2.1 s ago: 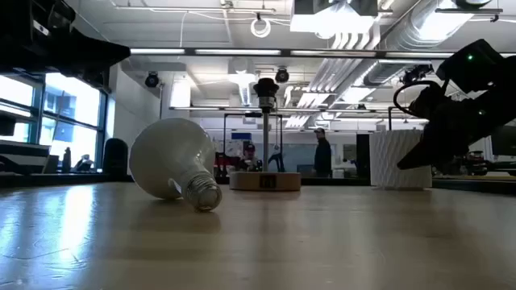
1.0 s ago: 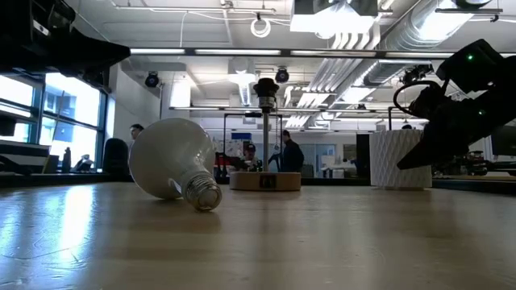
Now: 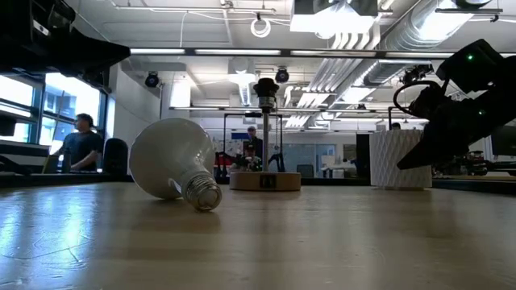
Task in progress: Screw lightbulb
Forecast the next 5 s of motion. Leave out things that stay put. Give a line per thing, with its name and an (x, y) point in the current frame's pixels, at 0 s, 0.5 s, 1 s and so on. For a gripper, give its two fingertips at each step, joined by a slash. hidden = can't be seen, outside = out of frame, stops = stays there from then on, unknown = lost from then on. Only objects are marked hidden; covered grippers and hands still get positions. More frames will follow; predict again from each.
white lightbulb: (174, 162) (174, 162) (174, 162) (174, 162) (174, 162) (170, 162) (167, 162) (151, 162) (138, 161) (203, 97) hidden
robot's left gripper: (130, 52)/(130, 52) (130, 52)/(130, 52) (128, 51)/(128, 51) outside outside (103, 2)/(103, 2) (82, 61)/(82, 61) (91, 88)/(91, 88) (103, 136)/(103, 136) (99, 95)/(99, 95) (132, 51)/(132, 51)
robot's right gripper: (398, 168)/(398, 168) (398, 168)/(398, 168) (393, 160)/(393, 160) outside (328, 39)/(328, 39) (254, 82)/(259, 108) (199, 131)/(225, 156) (165, 170)/(194, 189) (157, 196)/(178, 206) (220, 134)/(234, 137) (299, 26)/(303, 49)

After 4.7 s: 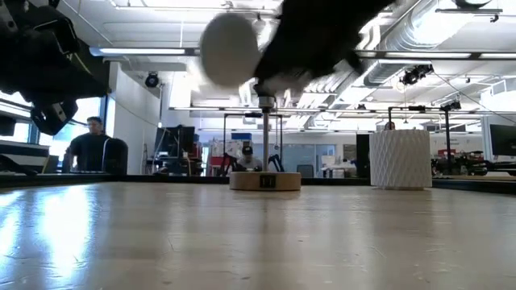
robot's left gripper: (106, 90)/(106, 90) (187, 50)/(187, 48) (317, 26)/outside outside outside outside outside outside (298, 11)/(307, 2) (306, 34)/(315, 26) (309, 40)/(317, 32)
robot's right gripper: (271, 77)/(282, 85) outside/(281, 18) outside outside outside outside outside outside outside outside outside/(275, 1)

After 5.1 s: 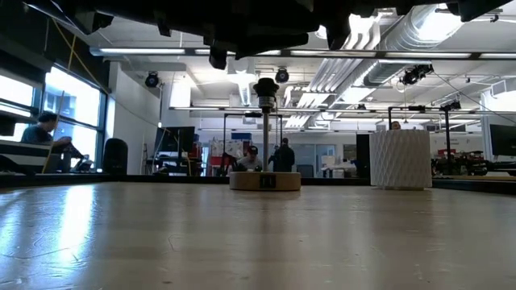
white lightbulb: hidden hidden hidden (295, 4) (303, 5) (310, 7) (309, 6) (297, 3) (272, 5) (252, 6) (249, 7)
lamp with round wooden base: (265, 147) (265, 147) (265, 147) (265, 147) (265, 147) (265, 147) (265, 147) (269, 140) (250, 135) (239, 134) (239, 134)
robot's left gripper: (307, 42)/(315, 34) (250, 130)/(263, 131) (249, 115)/(259, 108) (246, 113)/(258, 106) (260, 123)/(278, 120) (257, 110)/(278, 110) (265, 106)/(278, 104) (290, 92)/(295, 88) (262, 76)/(255, 67) (244, 124)/(238, 111) (235, 138)/(235, 134)
robot's right gripper: outside outside/(279, 8) (279, 8)/(278, 18) outside outside outside/(295, 4) outside/(293, 1) outside outside outside outside

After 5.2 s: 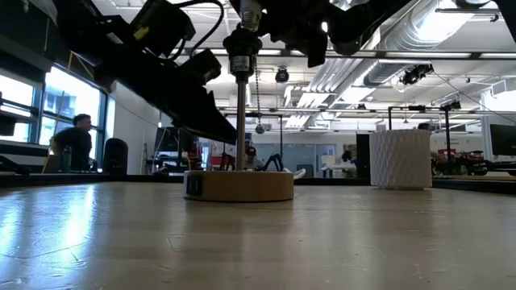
white lightbulb: (251, 7) (245, 8) (240, 9) (231, 9) (231, 11) (248, 15) (264, 13) (262, 10) (268, 9) (260, 10) (257, 13)
lamp with round wooden base: (239, 134) (239, 134) (239, 134) (236, 134) (234, 138) (244, 138) (251, 136) (256, 138) stops
robot's left gripper: (238, 141)/(241, 140) (242, 164)/(243, 165) (218, 168)/(219, 170) (188, 150)/(190, 153) (192, 127)/(197, 126) (210, 90)/(213, 87) (216, 81)/(220, 73) (227, 75)/(231, 68) (228, 81)/(232, 74) (226, 91)/(230, 85) (226, 98)/(228, 89)
robot's right gripper: outside outside (236, 5)/(223, 16) (222, 16)/(214, 28) (216, 36)/(218, 43) (232, 34)/(236, 44) (246, 29)/(249, 39) (243, 10)/(244, 19) (259, 0)/(254, 11) outside/(239, 9) (244, 19)/(236, 28)

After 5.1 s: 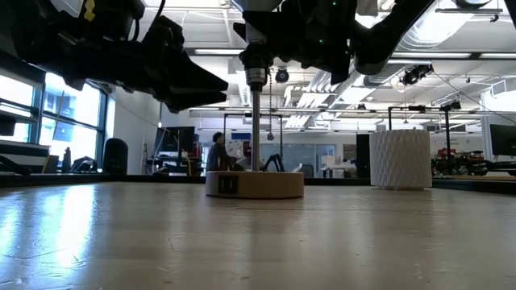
white lightbulb: (257, 14) (255, 14) (256, 15) (257, 15) (258, 15) (260, 17) (261, 18) (262, 19) (271, 16) (282, 15) (269, 22)
lamp with round wooden base: (256, 138) (256, 138) (256, 138) (256, 138) (256, 138) (260, 139) (264, 139) stops
robot's left gripper: (226, 97)/(227, 87) (229, 81)/(233, 71) outside outside outside outside outside (261, 0)/outside outside (237, 10)/(244, 3) outside
robot's right gripper: (244, 20)/(237, 29) (243, 28)/(236, 37) (242, 31)/(235, 41) (242, 32)/(236, 41) (244, 29)/(237, 38) (255, 26)/(240, 42) (259, 13)/(245, 29) (253, 15)/(245, 26) outside/(268, 5) (273, 5)/(268, 15) (250, 21)/(248, 30)

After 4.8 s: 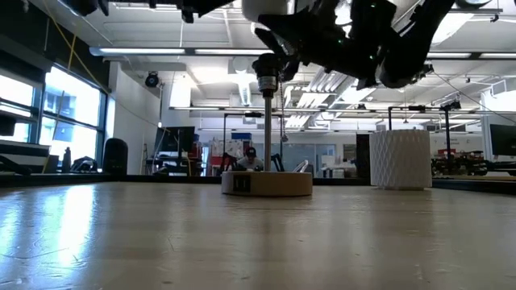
white lightbulb: (272, 21) (264, 23) (264, 20) (284, 14) (352, 36) (409, 163) (414, 165) (414, 167) (394, 147) (326, 46) (284, 18)
robot's left gripper: outside (236, 10)/outside outside (220, 13)/(225, 4) (219, 37)/(226, 32) (220, 30)/(227, 20) (217, 26)/(223, 16) (216, 31)/(222, 21) (215, 33)/(221, 24) (215, 35)/(221, 26) (212, 36)/(220, 32)
robot's right gripper: (257, 21)/(254, 31) (250, 25)/(248, 34) (246, 29)/(245, 38) (259, 17)/(257, 26) (361, 68)/(355, 82) (427, 197)/(422, 202) (437, 204)/(426, 209) (443, 188)/(425, 191) (411, 203)/(403, 204) (317, 84)/(316, 93) (261, 3)/(257, 14)

